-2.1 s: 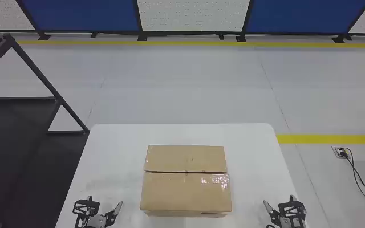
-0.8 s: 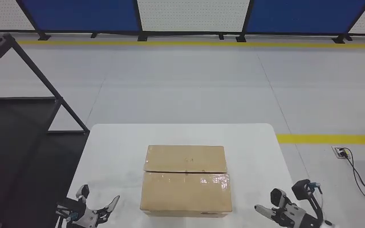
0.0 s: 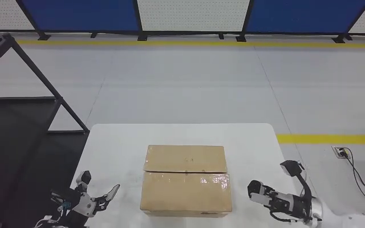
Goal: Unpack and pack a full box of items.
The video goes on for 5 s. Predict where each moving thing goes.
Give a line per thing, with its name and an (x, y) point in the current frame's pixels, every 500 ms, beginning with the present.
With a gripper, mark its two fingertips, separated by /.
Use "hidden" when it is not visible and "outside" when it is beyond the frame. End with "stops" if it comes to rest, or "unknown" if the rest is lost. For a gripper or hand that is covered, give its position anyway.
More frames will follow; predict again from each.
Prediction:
robot's left gripper: (84, 172)/(120, 187) (78, 171)/(113, 192) (77, 169)/(111, 185) (75, 172)/(109, 187) (78, 174)/(112, 189) stops
robot's right gripper: (252, 197)/(249, 187) (254, 188)/(242, 186) (236, 181)/(232, 180) (235, 177)/(230, 178) (241, 186)/(224, 184) (247, 222)/(225, 205) outside outside outside outside/(226, 219) (251, 198)/(233, 188)

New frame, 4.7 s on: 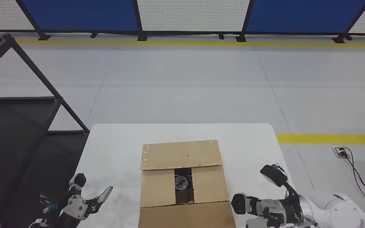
robot's left gripper: (79, 174)/(113, 189) (79, 174)/(113, 189) (78, 174)/(112, 198) (78, 178)/(111, 207) (74, 179)/(108, 207) (69, 181)/(104, 207) (60, 184)/(95, 208) stops
robot's right gripper: outside/(232, 202) (251, 199)/(233, 188) (232, 156)/(224, 174) (228, 152)/(224, 172) (225, 144)/(221, 169) (221, 136)/(213, 162) (210, 115)/(204, 140) (209, 114)/(204, 141) (209, 97)/(205, 124) (198, 99)/(203, 126) (185, 101)/(193, 126)

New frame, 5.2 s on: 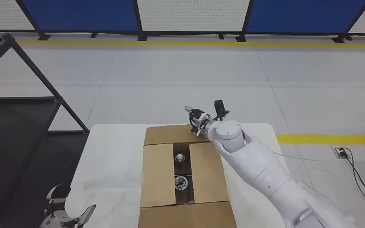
robot's left gripper: (60, 184)/(95, 208) (60, 184)/(95, 208) (60, 184)/(95, 208) (60, 184)/(95, 208) (53, 186)/(90, 211) (50, 195)/(88, 223) (54, 194)/(91, 221) (50, 193)/(89, 218) (52, 193)/(90, 217) (50, 190)/(88, 211) (42, 187)/(84, 203)
robot's right gripper: (185, 104)/(195, 129) (186, 107)/(197, 132) (187, 94)/(188, 120) (189, 131)/(192, 151) (178, 147)/(187, 163) (160, 159)/(178, 171) (150, 158)/(166, 170) (131, 159)/(148, 168) (125, 163)/(143, 171) (107, 170)/(130, 176) (99, 171)/(124, 177)

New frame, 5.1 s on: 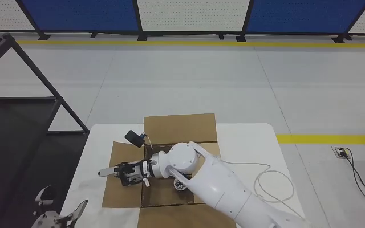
robot's left gripper: (47, 186)/(88, 203) (67, 184)/(104, 201) (77, 184)/(112, 201) (88, 184)/(120, 202) (94, 185)/(125, 204) (82, 183)/(116, 201) (74, 184)/(110, 204) (67, 185)/(104, 204) (62, 184)/(100, 204) (51, 187)/(91, 209) (50, 193)/(90, 224)
robot's right gripper: (98, 172)/(123, 178) (97, 173)/(121, 180) (102, 164)/(123, 170) (117, 160)/(134, 165) (123, 166)/(140, 169) (123, 167)/(139, 170) (121, 166)/(138, 170) (121, 165)/(138, 169) (122, 163)/(138, 168) (125, 160)/(141, 165) (131, 158)/(145, 163)

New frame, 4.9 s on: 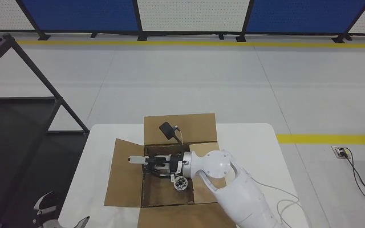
robot's left gripper: (49, 191)/(89, 220) (54, 195)/outside (112, 176)/(138, 226) (112, 175)/(139, 223) (141, 156)/(167, 177) (157, 160)/(181, 174) (177, 173)/(199, 179) (190, 175)/(210, 173) (199, 169)/(220, 172) (207, 159)/(228, 163) (223, 152)/(246, 155)
robot's right gripper: (129, 158)/(144, 164) (141, 155)/(152, 160) (172, 151)/(176, 156) (184, 146)/(183, 155) (214, 145)/(204, 147) (220, 146)/(208, 149) (230, 147)/(215, 148) (251, 155)/(231, 152) (259, 167)/(236, 160) (256, 203)/(232, 182) (231, 207)/(222, 187)

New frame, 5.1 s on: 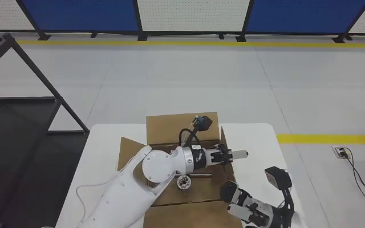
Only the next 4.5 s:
robot's left gripper: (224, 152)/(248, 154) (228, 149)/(252, 150) (223, 146)/(245, 147) (200, 158)/(219, 176) (177, 156)/(186, 182) (166, 155)/(170, 180) (117, 152)/(92, 182) (68, 162)/(24, 192) (66, 163)/(22, 191) (45, 167)/outside
robot's right gripper: (231, 210)/(222, 187) (227, 198)/(228, 182) (231, 180)/(238, 175) (236, 151)/(242, 163) (239, 149)/(244, 162) (240, 149)/(246, 164) (243, 151)/(249, 168) (240, 154)/(247, 172) (239, 155)/(246, 167) (187, 171)/(211, 166)

